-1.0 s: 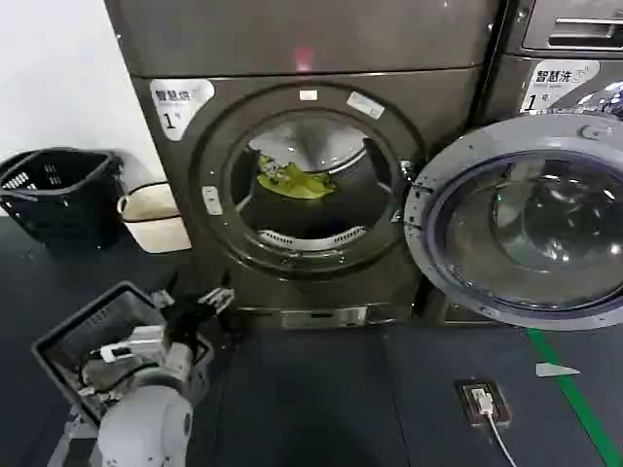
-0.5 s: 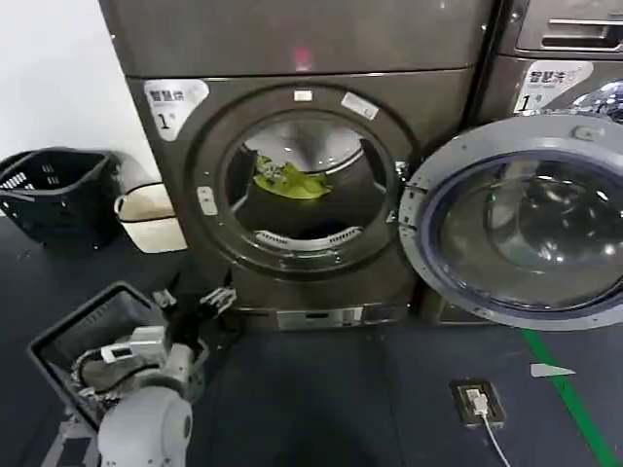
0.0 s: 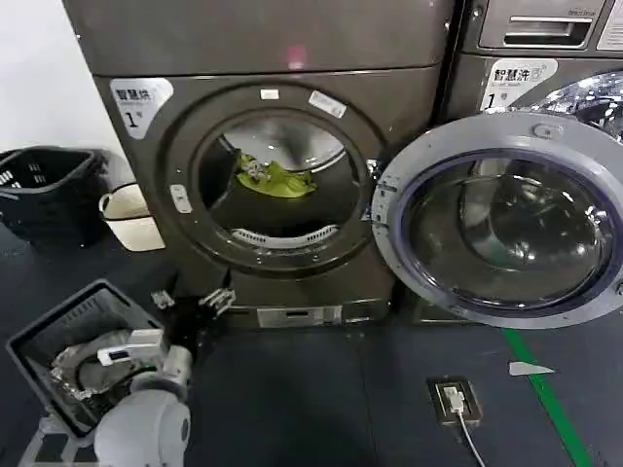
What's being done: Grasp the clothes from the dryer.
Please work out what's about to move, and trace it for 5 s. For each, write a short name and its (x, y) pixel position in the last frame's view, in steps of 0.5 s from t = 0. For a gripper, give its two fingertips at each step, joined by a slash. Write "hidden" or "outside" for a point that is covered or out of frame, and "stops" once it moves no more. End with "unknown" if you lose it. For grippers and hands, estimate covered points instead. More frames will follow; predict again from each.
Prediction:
robot's left gripper: (189, 265)/(231, 266) (188, 263)/(230, 263) (187, 263)/(228, 264) (186, 263)/(227, 263) (184, 262)/(226, 263) (184, 262)/(226, 263) (185, 263)/(227, 263) (186, 263)/(228, 264) (185, 260)/(227, 261) (196, 241)/(235, 242) (226, 205)/(257, 212)

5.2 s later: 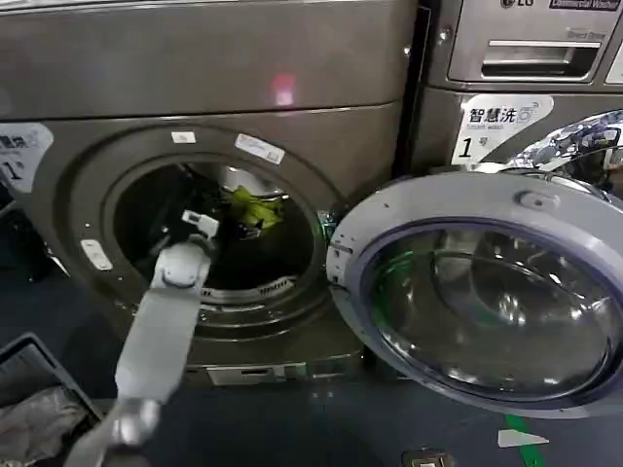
blue garment: hidden hidden hidden hidden hidden hidden hidden (266, 268) (265, 248) (256, 235) (245, 226)
robot's left gripper: (241, 200)/(267, 213) (275, 220)/(283, 246) (252, 245)/(251, 271) (247, 258)/(246, 283) (254, 258)/(254, 283) (273, 270)/(274, 280) (276, 275)/(276, 275) (281, 276)/(281, 276) (274, 237)/(274, 237) (251, 183)/(251, 183) (224, 180)/(224, 180)

